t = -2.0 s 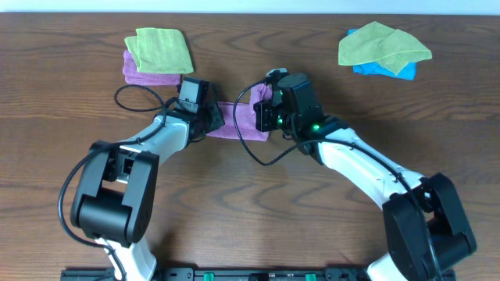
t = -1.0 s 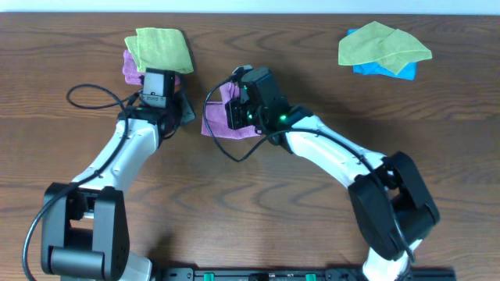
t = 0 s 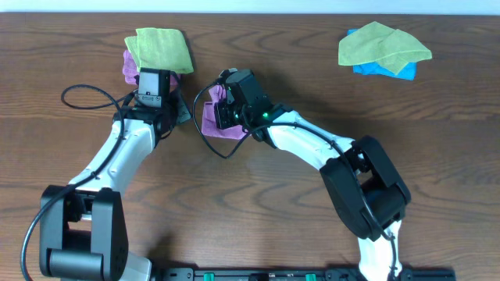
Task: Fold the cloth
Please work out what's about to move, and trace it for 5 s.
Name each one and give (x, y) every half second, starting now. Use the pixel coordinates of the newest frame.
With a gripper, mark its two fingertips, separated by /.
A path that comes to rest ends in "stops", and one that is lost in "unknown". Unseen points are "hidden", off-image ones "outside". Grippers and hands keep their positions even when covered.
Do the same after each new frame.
purple cloth: (227, 116) (226, 116) (227, 115) (227, 115) (227, 115) (227, 115) (229, 114) (230, 109) (224, 98) (205, 75) (174, 40)
robot's left gripper: (177, 109)/(178, 109) (176, 109)/(177, 108) (163, 110)/(185, 100) (166, 114)/(192, 97) (184, 133)/(205, 112) (201, 140)/(218, 118) (210, 129)/(226, 107) (217, 124)/(218, 124) (222, 115)/(222, 115) (195, 62)/(196, 61) (167, 38)/(167, 37)
robot's right gripper: (216, 108)/(216, 108) (202, 121)/(216, 116) (197, 123)/(226, 113) (266, 95)/(299, 89) (326, 127)/(359, 124) (328, 134)/(360, 130) (326, 135)/(358, 131) (325, 137)/(357, 133) (325, 142)/(357, 138) stops

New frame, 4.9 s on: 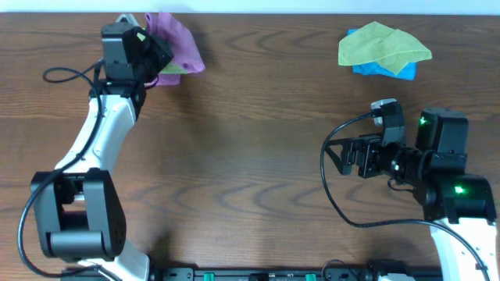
purple cloth: (174, 44) (172, 23) (166, 33) (160, 42) (153, 48) stops
robot's left gripper: (167, 42)/(167, 41) (164, 22)/(164, 21) (156, 34)/(157, 34) (149, 47)/(153, 44) (127, 67)/(146, 51) (115, 76)/(139, 55) (104, 68)/(136, 46) (102, 135)/(144, 122) (113, 232)/(157, 226) (102, 199)/(145, 189) (120, 210)/(161, 207)

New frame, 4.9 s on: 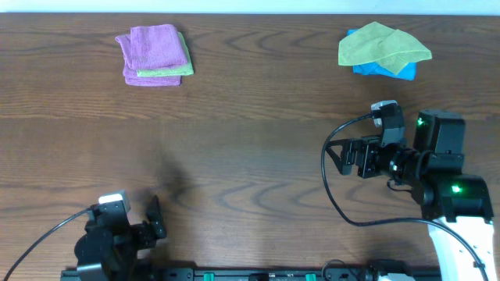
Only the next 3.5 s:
robot's left gripper: (117, 204)/(158, 199) (122, 214)/(162, 213) stops
robot's right gripper: (326, 144)/(359, 140) (326, 144)/(359, 140) (326, 144)/(359, 140) (329, 144)/(363, 140) (337, 184)/(374, 180) (330, 202)/(366, 195) (334, 200)/(372, 194) (334, 200)/(373, 194)

